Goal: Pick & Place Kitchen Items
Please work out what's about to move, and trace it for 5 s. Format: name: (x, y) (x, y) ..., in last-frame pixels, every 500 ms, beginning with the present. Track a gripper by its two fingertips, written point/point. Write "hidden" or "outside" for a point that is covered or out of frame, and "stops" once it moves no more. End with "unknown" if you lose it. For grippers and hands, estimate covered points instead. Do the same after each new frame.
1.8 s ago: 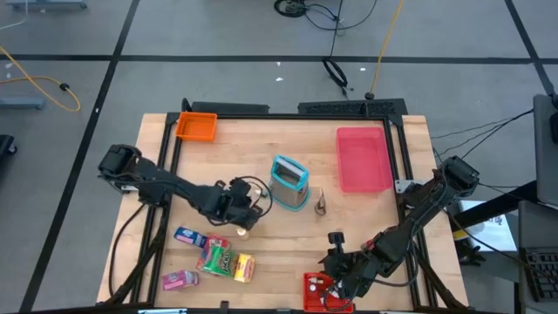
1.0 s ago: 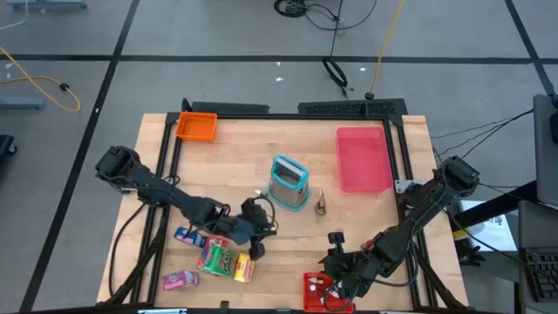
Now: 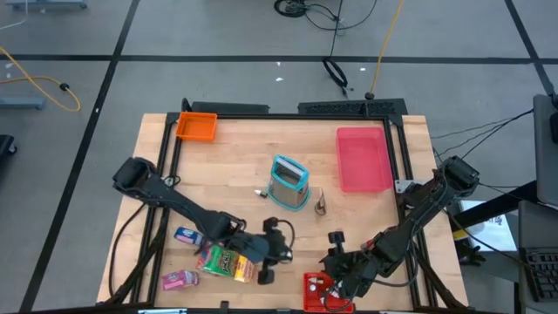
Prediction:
small white bottle with dark cap: (286, 260) (310, 280) (311, 283) (313, 286) (314, 287) stops
robot's left gripper: (293, 255)/(292, 259) (306, 278)/(305, 282) (311, 283)/(310, 286) (313, 279)/(312, 282) (314, 272)/(313, 279) (316, 267)/(313, 280) (291, 239)/(292, 247) (270, 217)/(271, 225) (259, 209)/(262, 217) (254, 198)/(257, 206) (260, 190)/(262, 201)

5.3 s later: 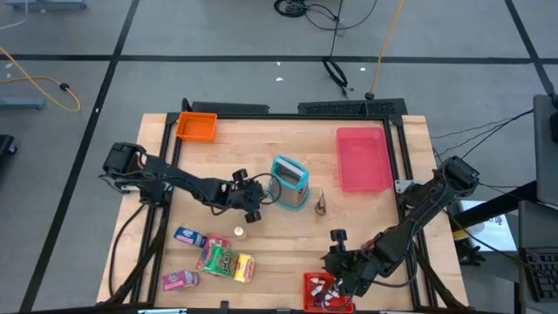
robot's left gripper: (259, 188)/(262, 198) (259, 188)/(262, 199) (259, 196)/(260, 199) (260, 201)/(260, 203) (258, 214)/(258, 216) (267, 230)/(268, 233) (270, 243)/(269, 246) (283, 265)/(283, 268) (306, 293)/(305, 296) (313, 294)/(313, 297) (317, 290)/(317, 293)

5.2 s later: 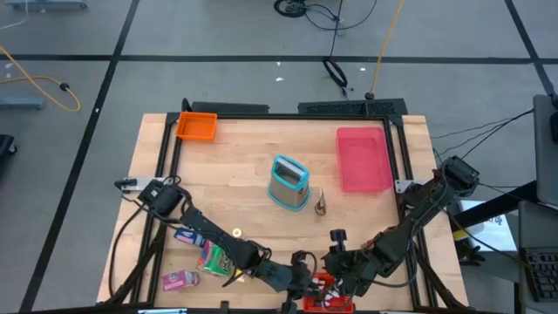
robot's left gripper: (318, 291)/(317, 296) (318, 289)/(317, 296) (319, 286)/(317, 297) (297, 273)/(297, 283) (270, 267)/(272, 277) (247, 264)/(250, 272) (242, 261)/(247, 271) (239, 254)/(247, 267) (239, 258)/(247, 270) (238, 263)/(244, 270) (246, 269)/(248, 273)

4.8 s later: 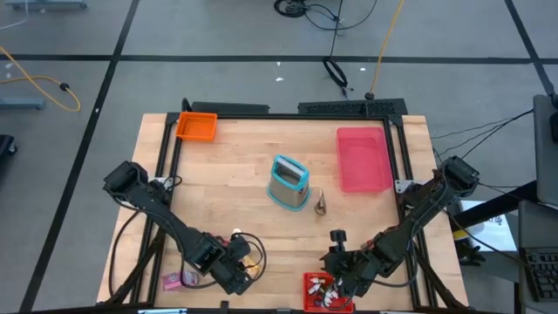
yellow sponge pack: (247, 266) (258, 261) (268, 257) (273, 258) (280, 255) (279, 251) (278, 247) (279, 242) (286, 236) (311, 216) (341, 183)
robot's left gripper: (242, 267)/(244, 269) (258, 268)/(260, 273) (268, 254)/(269, 259) (274, 253)/(274, 258) (277, 252)/(278, 257) (278, 253)/(279, 258) (276, 250)/(277, 255) (275, 241)/(276, 252) (261, 222)/(264, 238) stops
robot's right gripper: (321, 268)/(321, 261) (312, 269)/(311, 262) (295, 261)/(294, 249) (283, 261)/(280, 242) (280, 262)/(276, 243) (278, 254)/(276, 235) (277, 249)/(277, 244) (280, 248)/(279, 243) (290, 243)/(290, 237) (319, 223)/(320, 218) (342, 189)/(345, 185)

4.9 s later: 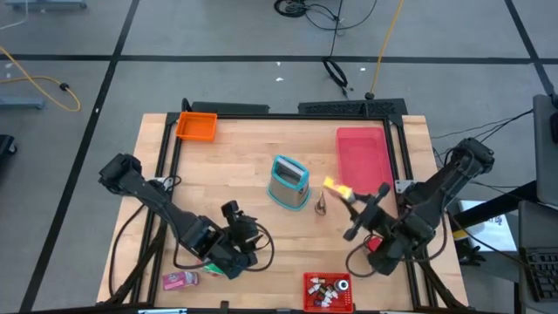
yellow sponge pack: (337, 188) (357, 161) (360, 151) (357, 143) (355, 136) (353, 136) (352, 136) (351, 137) (354, 143) stops
robot's left gripper: (258, 220)/(263, 235) (267, 225)/(271, 241) (272, 223)/(276, 239) (274, 216)/(279, 231) (276, 206)/(281, 221) stops
robot's right gripper: (339, 194)/(342, 190) (357, 163)/(360, 161) (360, 151)/(364, 149) (353, 141)/(356, 139) (353, 133)/(357, 131) (350, 130)/(354, 128) (347, 129)/(353, 126) (346, 129)/(355, 124) (348, 125)/(358, 119) (335, 154)/(342, 144) (334, 190)/(336, 177)

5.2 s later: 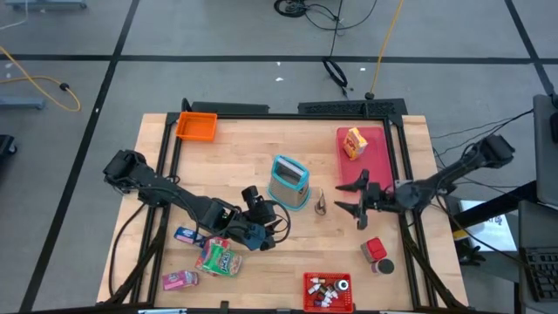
shiny metal clip: (321, 203) (321, 203) (321, 203) (321, 203) (319, 205) (316, 210) (320, 220) stops
robot's left gripper: (277, 204)/(282, 219) (277, 204)/(282, 218) (276, 205)/(282, 219) (276, 205)/(282, 219) (276, 205)/(282, 219) (276, 205)/(282, 219) (286, 209)/(291, 224) (306, 207)/(309, 225) (318, 209)/(319, 227) (320, 215)/(320, 216) (311, 208)/(311, 208)
robot's right gripper: (334, 201)/(335, 188) (326, 216)/(329, 202) (320, 223)/(325, 209) (321, 217)/(326, 207) (322, 206)/(325, 201) (324, 206)/(324, 206) (332, 214)/(332, 214) (339, 220)/(339, 220) (332, 216)/(332, 216) (330, 217)/(330, 217) (331, 221)/(331, 221)

